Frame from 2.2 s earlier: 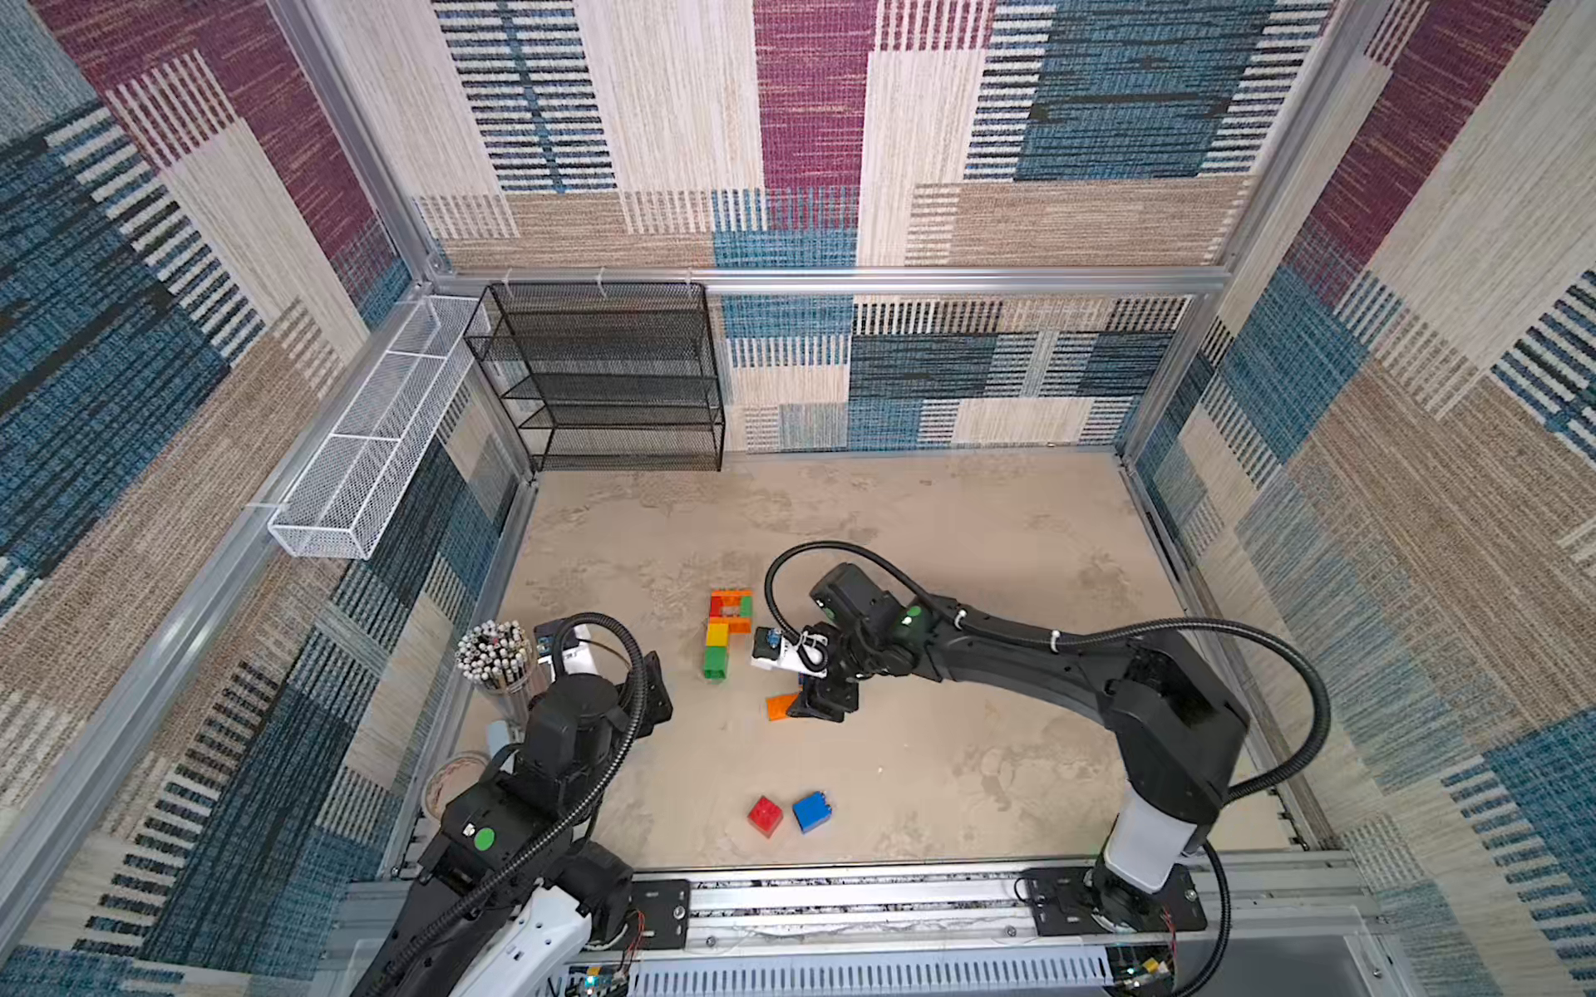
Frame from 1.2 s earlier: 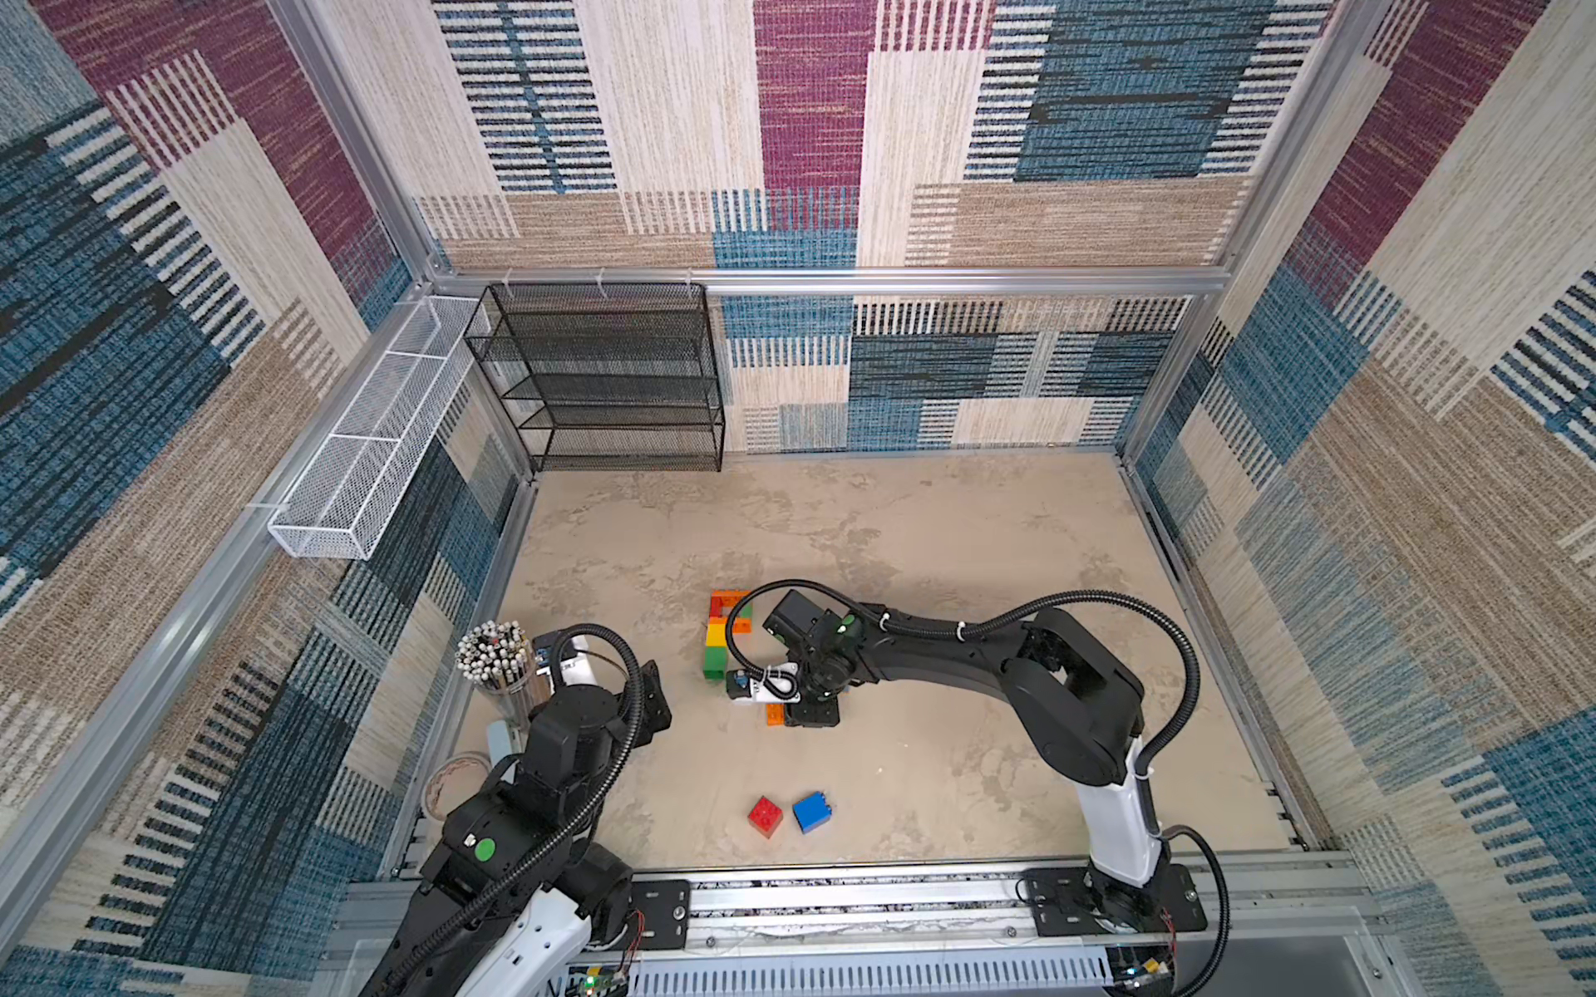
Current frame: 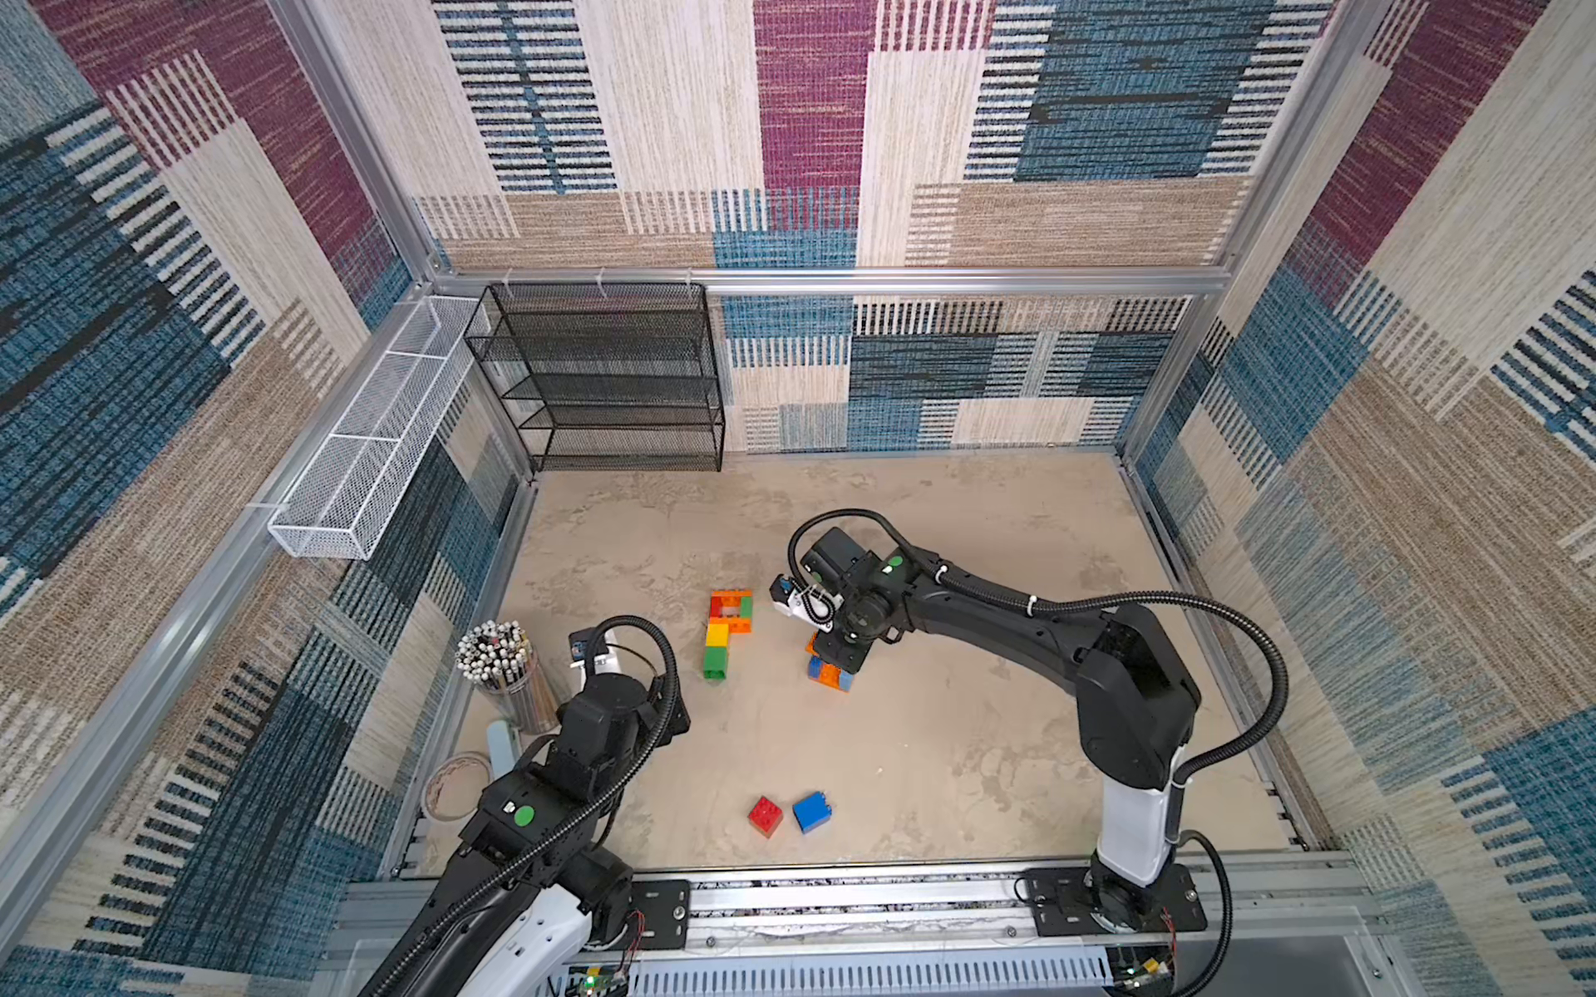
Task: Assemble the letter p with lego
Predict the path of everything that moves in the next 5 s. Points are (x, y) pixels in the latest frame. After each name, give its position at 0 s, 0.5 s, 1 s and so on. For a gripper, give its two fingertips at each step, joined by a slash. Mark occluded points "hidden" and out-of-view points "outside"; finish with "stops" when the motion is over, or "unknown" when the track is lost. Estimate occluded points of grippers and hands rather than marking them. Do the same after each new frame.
robot's left gripper: (609, 693)/(675, 675) (611, 692)/(677, 675) (612, 693)/(678, 676) (615, 695)/(681, 679) (620, 692)/(685, 677) (622, 693)/(687, 678) (634, 690)/(697, 677) (662, 682)/(718, 671) (671, 680)/(727, 670) (695, 743)/(746, 737) (710, 818)/(764, 824)
robot's right gripper: (824, 658)/(834, 640) (832, 666)/(841, 649) (830, 666)/(839, 648) (832, 667)/(840, 649) (831, 667)/(838, 649) (828, 669)/(835, 651) (825, 670)/(833, 652) (827, 669)/(836, 650) (826, 669)/(845, 631) (839, 761)/(861, 720) (856, 757)/(884, 720)

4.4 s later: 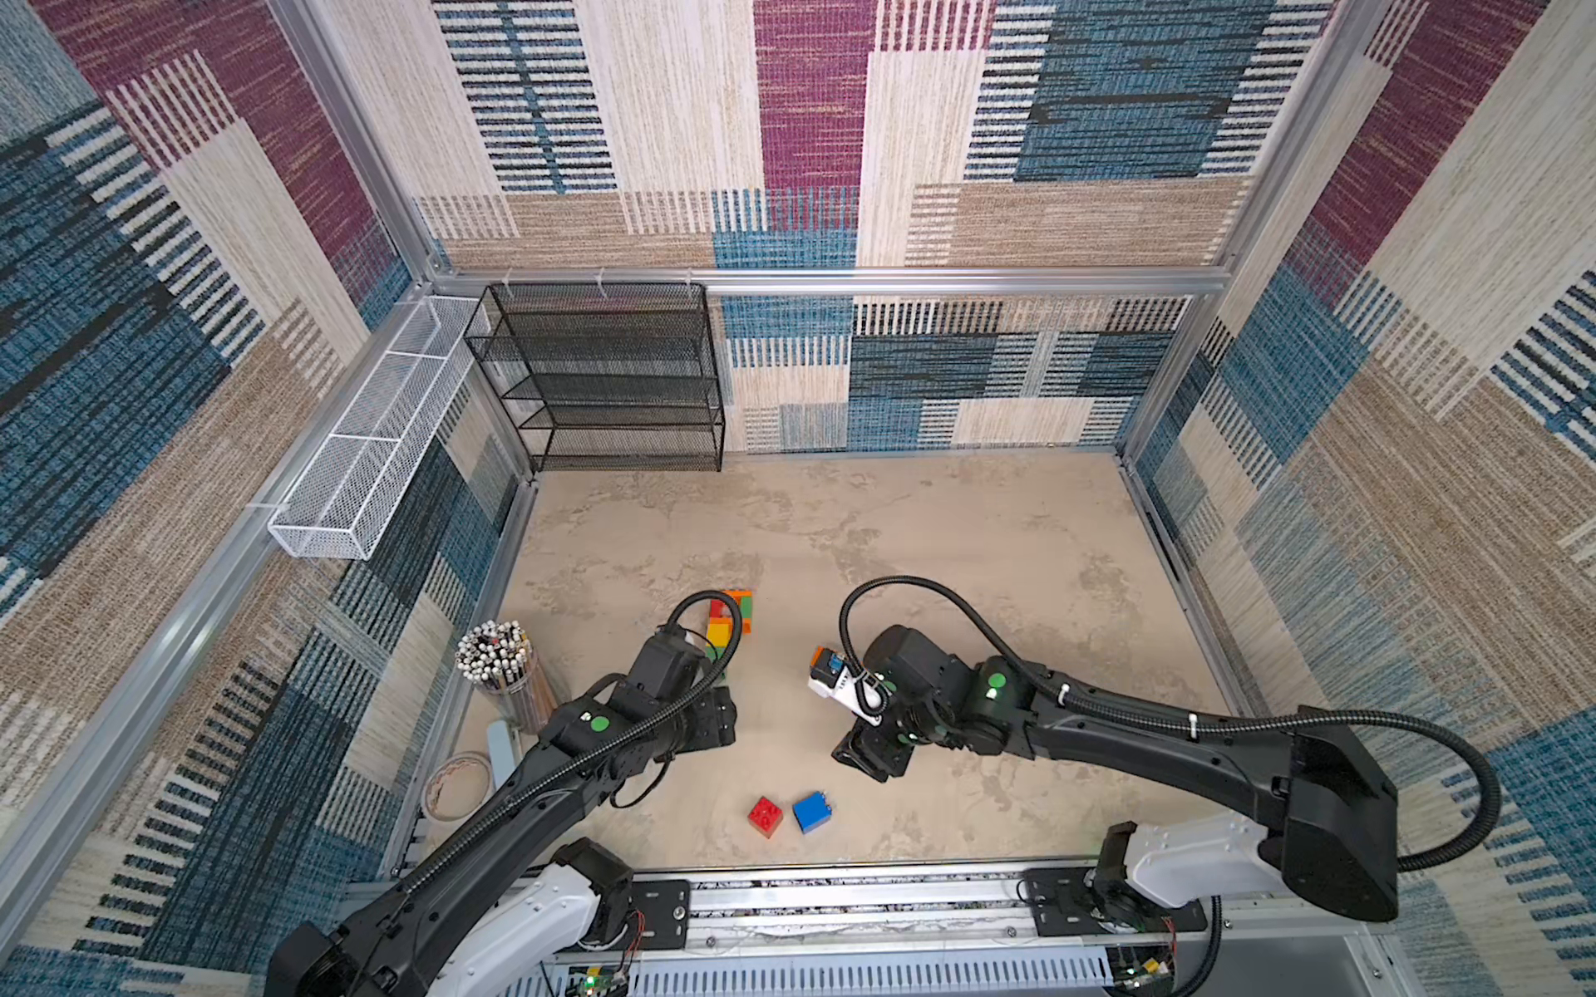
red lego brick: (766, 815) hidden hidden hidden hidden (781, 720) hidden (781, 720) stops
blue lego brick: (810, 810) (810, 810) (810, 810) (810, 810) (810, 810) (810, 810) (810, 810) hidden hidden hidden (833, 759)
robot's left gripper: (684, 720)/(735, 712) (708, 813)/(760, 816) (737, 813)/(786, 825) (761, 807)/(778, 811) (775, 740)/(796, 742) (770, 721)/(798, 722) (754, 743)/(800, 753) (779, 803)/(822, 831) (790, 802)/(828, 829) (799, 810)/(819, 824) (822, 760)/(841, 774)
robot's right gripper: (835, 756)/(856, 714) (855, 762)/(881, 725) (866, 733)/(899, 697) (873, 722)/(909, 688) (883, 721)/(921, 688) (887, 722)/(926, 690) (894, 711)/(936, 683) (901, 702)/(947, 681) (909, 695)/(956, 678) (923, 684)/(968, 678) (902, 694)/(937, 693)

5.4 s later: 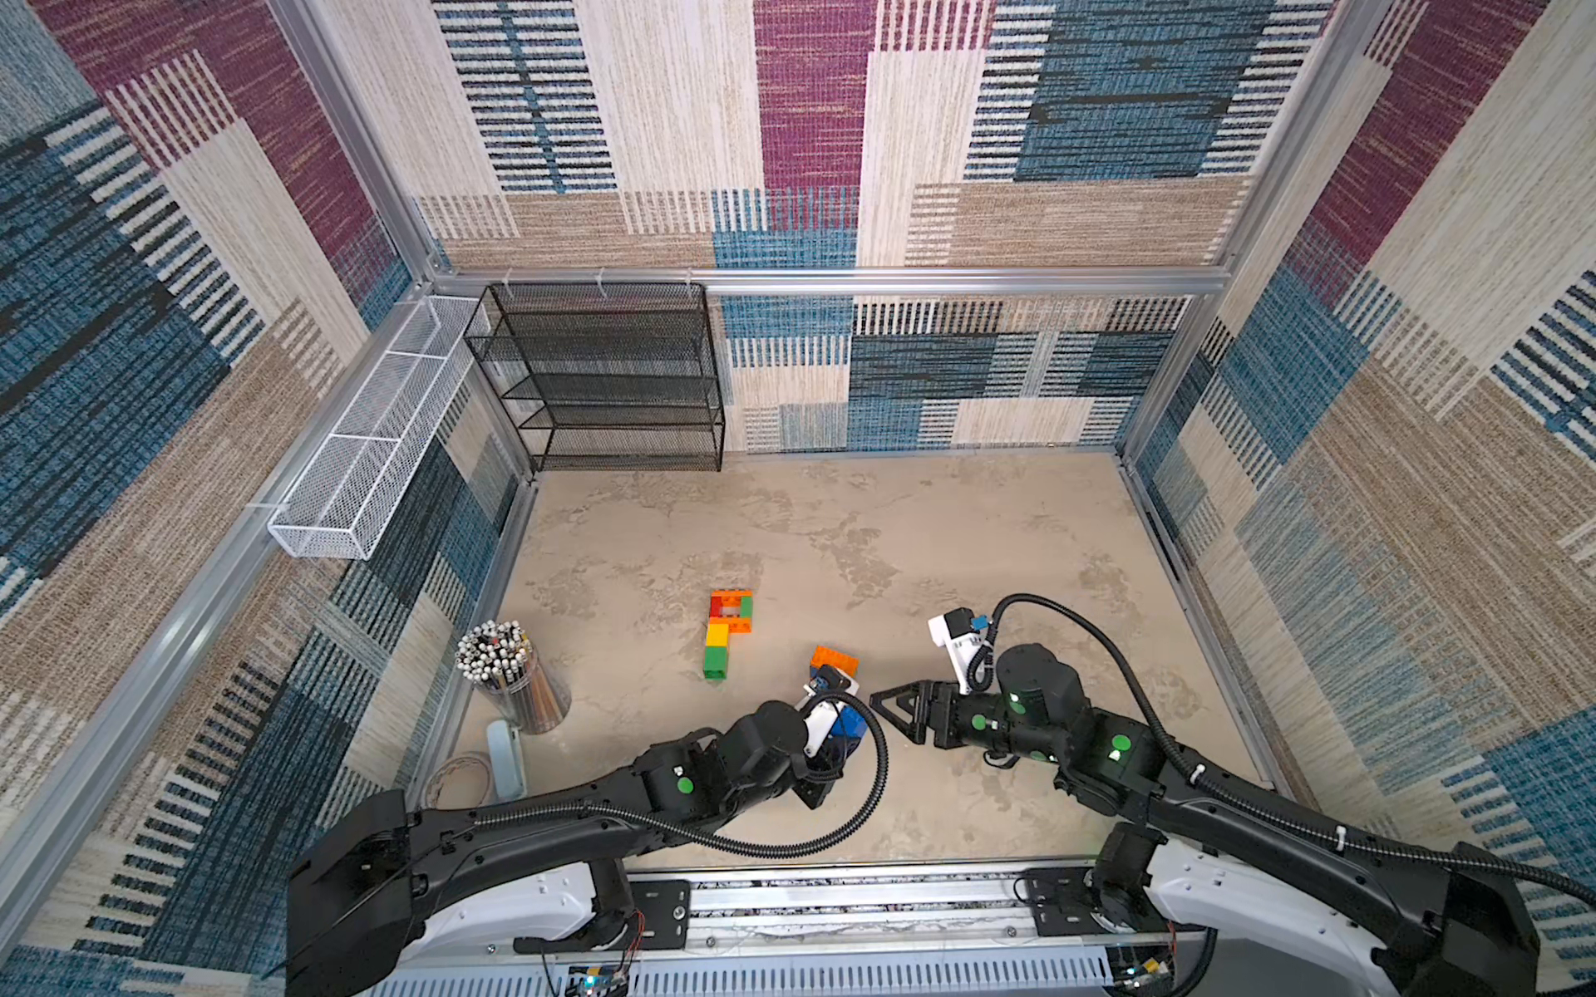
blue lego brick: (848, 723) (848, 720) (851, 704) (849, 680) (817, 683) (789, 703) stops
robot's left gripper: (839, 724)/(857, 741) (838, 718)/(856, 736) (839, 715)/(857, 733) (799, 693)/(837, 726) (668, 670)/(730, 665) (648, 705)/(710, 685) stops
robot's right gripper: (871, 702)/(896, 701) (850, 713)/(873, 712) (842, 713)/(857, 711) (846, 672)/(863, 666) (806, 696)/(815, 674) (784, 718)/(787, 695) stops

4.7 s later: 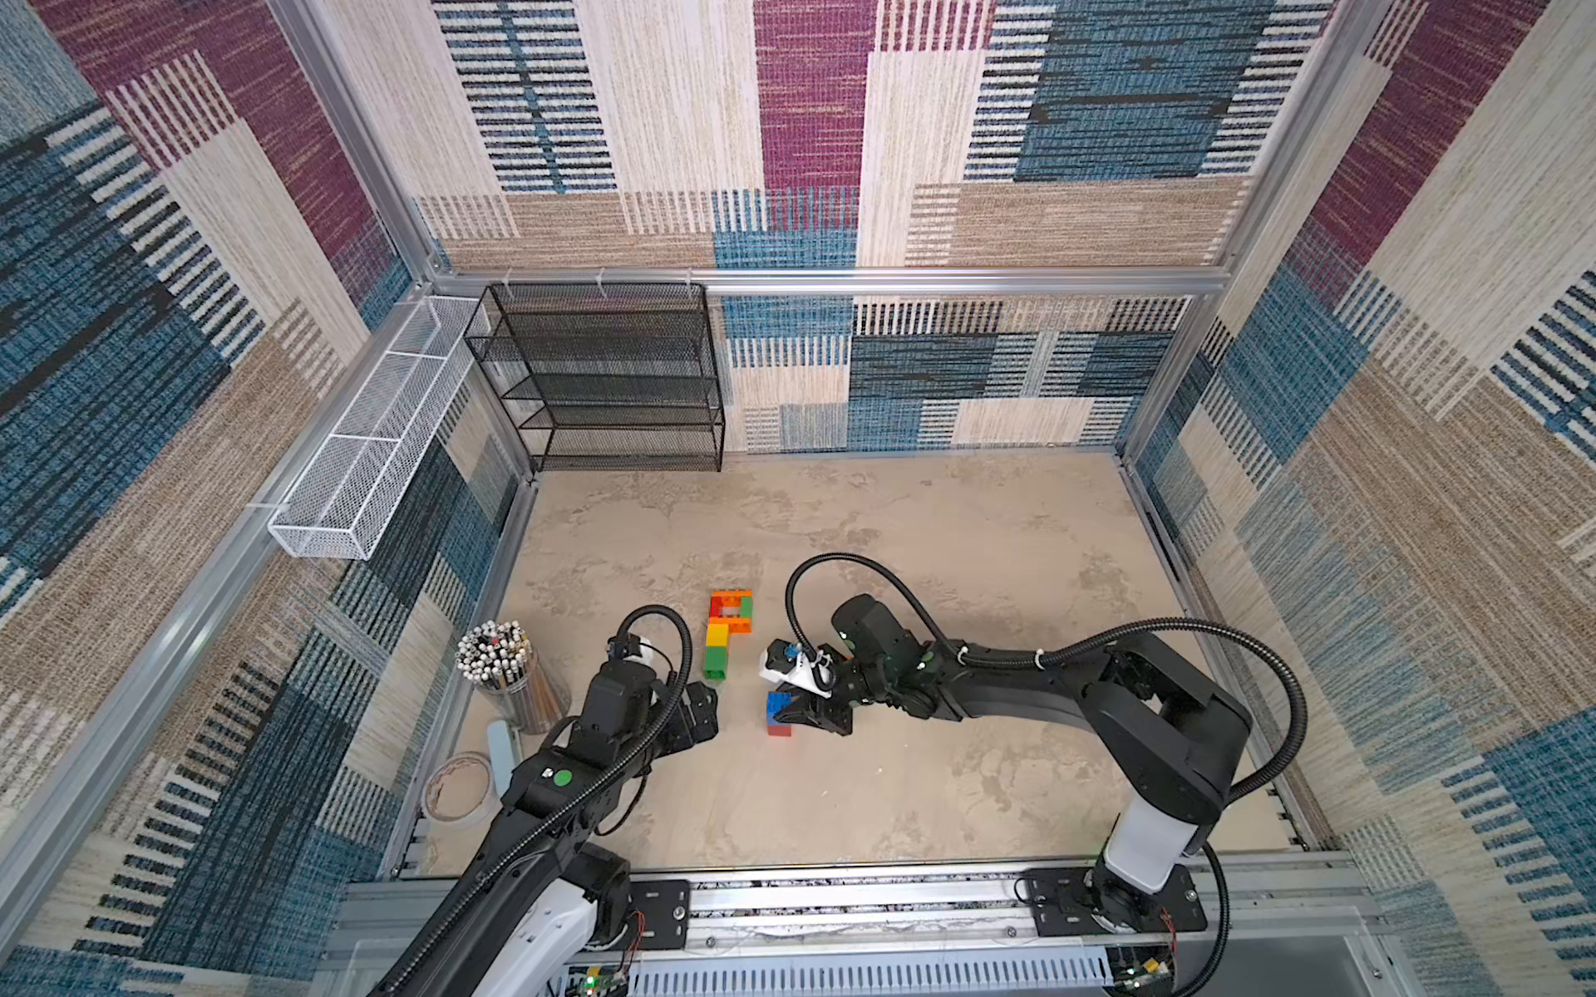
orange lego brick: hidden hidden (835, 661) (835, 661) (834, 659) (825, 646) (817, 645) (810, 657) (803, 668) stops
orange and blue lego assembly: hidden hidden (830, 675) (830, 675) (829, 674) (819, 663) (809, 663) (804, 675) (798, 688) stops
robot's left gripper: (652, 714)/(713, 695) (652, 716)/(713, 696) (652, 717)/(713, 698) (656, 718)/(717, 700) (658, 715)/(719, 697) (663, 714)/(723, 696) (682, 694)/(740, 679) (718, 688)/(763, 679) (736, 684)/(775, 678) (756, 685)/(786, 682) (765, 686)/(785, 683)
robot's right gripper: (778, 716)/(781, 694) (779, 718)/(784, 683) (808, 686)/(816, 648) (839, 681)/(848, 650) (842, 678)/(848, 657) (837, 656)/(842, 633) (819, 685)/(821, 660) (817, 698)/(819, 672) stops

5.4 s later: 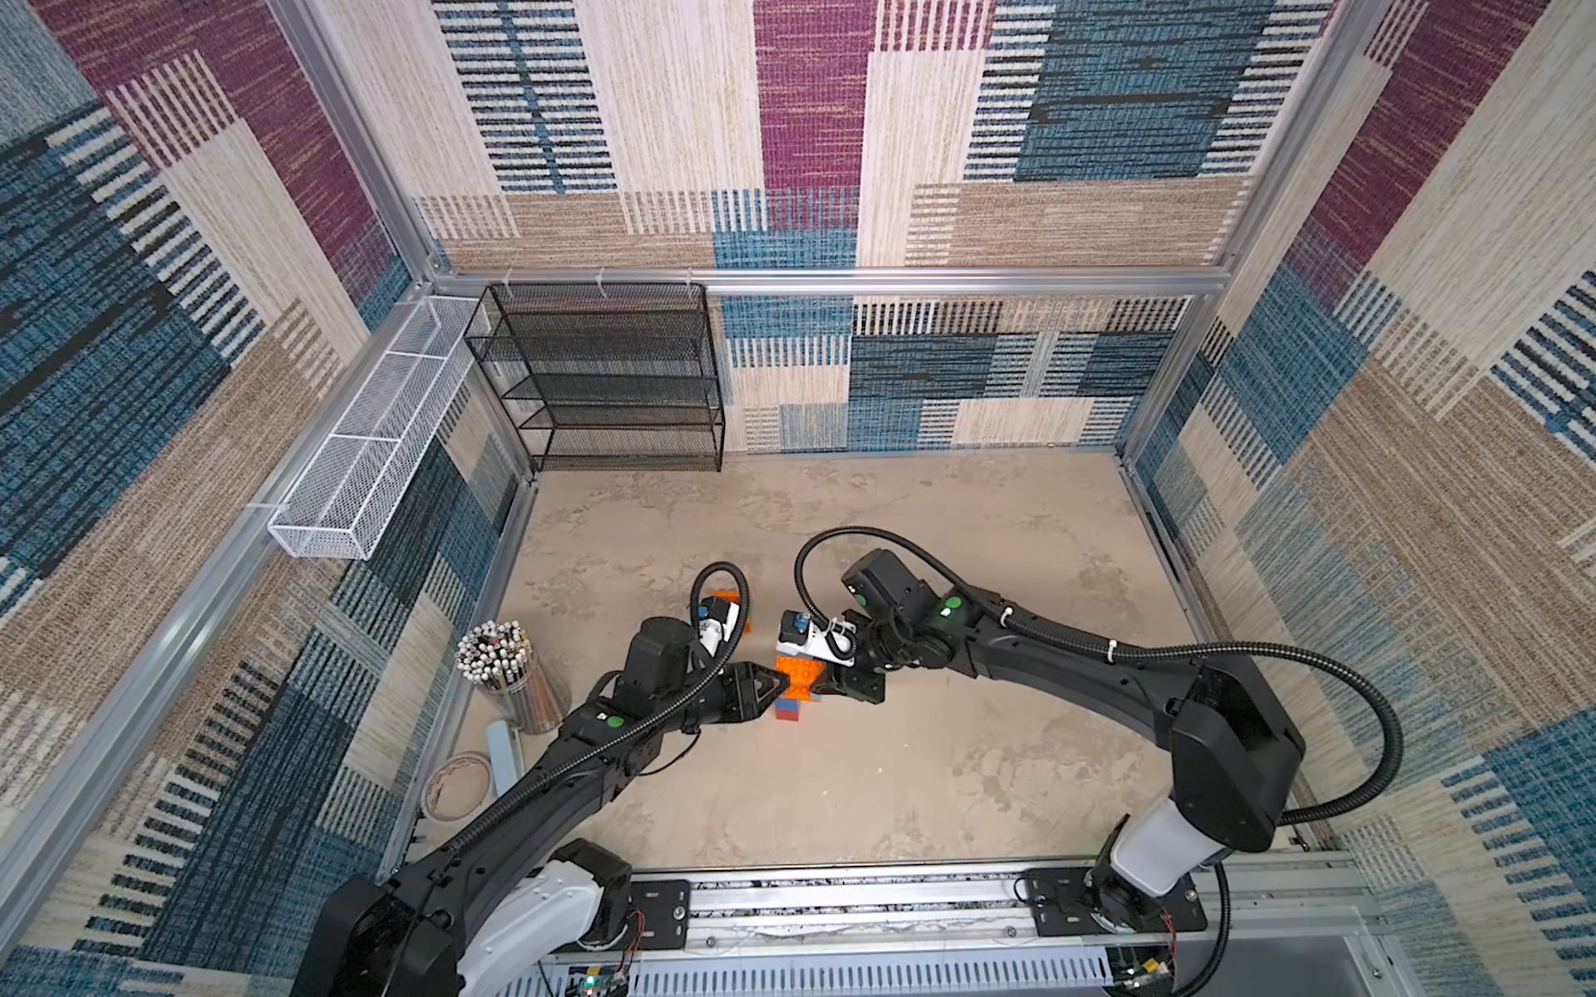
orange lego brick: (801, 668) (802, 669) (803, 670) (803, 667) (806, 663) (811, 659) (815, 654) (812, 647) (808, 641) (806, 638) (814, 627)
orange and blue lego assembly: (795, 688) (795, 689) (795, 690) (795, 686) (799, 681) (804, 678) (808, 674) (807, 669) (806, 663) (803, 661) (811, 648)
robot's left gripper: (772, 684)/(788, 683) (758, 701)/(779, 699) (757, 679)/(783, 673) (774, 668)/(785, 666) (768, 669)/(788, 666) (740, 686)/(776, 687) (773, 695)/(804, 716) (779, 683)/(810, 705) (782, 681)/(806, 698) stops

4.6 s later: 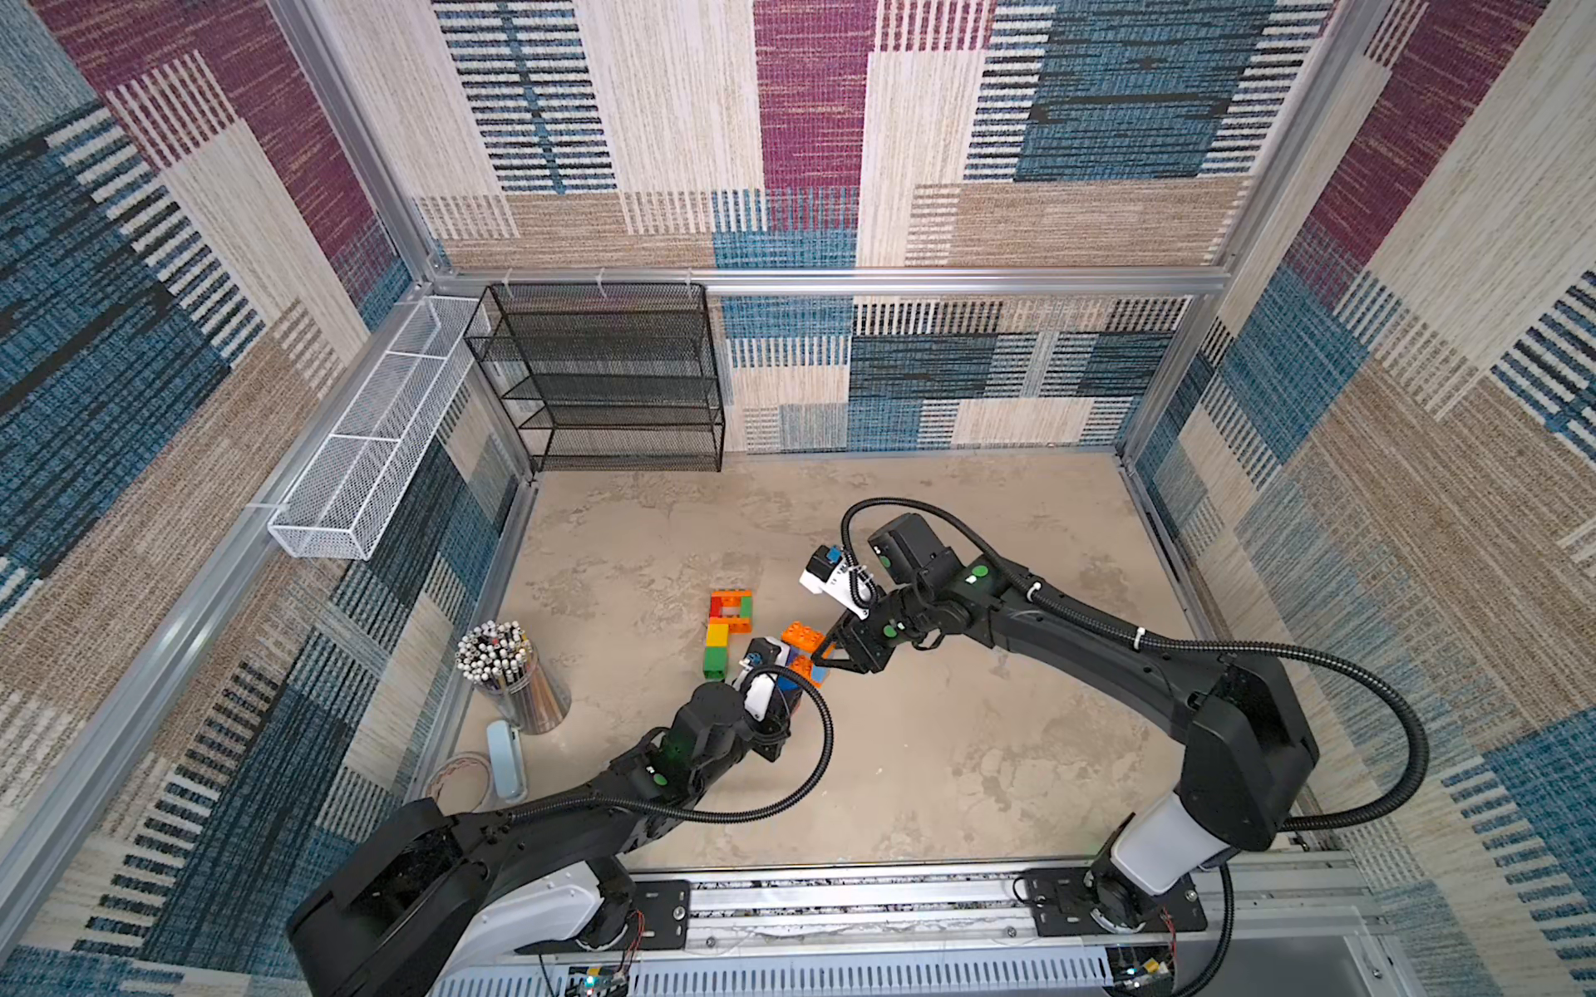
orange lego brick: (806, 638) (817, 624) (825, 613) hidden hidden hidden hidden (806, 608) stops
orange and blue lego assembly: (803, 661) (813, 645) (818, 631) stops
blue lego brick: (786, 683) hidden hidden hidden hidden (793, 651) stops
robot's left gripper: (782, 677)/(801, 689) (786, 669)/(805, 680) (789, 644)/(809, 651) (782, 645)/(803, 648) (781, 657)/(802, 657) (780, 652)/(820, 651) (662, 599)/(729, 602) (597, 611)/(662, 606) stops
robot's right gripper: (814, 660)/(825, 645) (815, 660)/(835, 634) (904, 607)/(945, 582) (969, 621)/(1021, 610) (986, 626)/(1040, 621) (990, 611)/(1048, 607) (988, 578)/(1060, 579) (1011, 596)/(1079, 594) (983, 595)/(1045, 574) (1008, 594)/(1069, 584) (1027, 579)/(1090, 580)

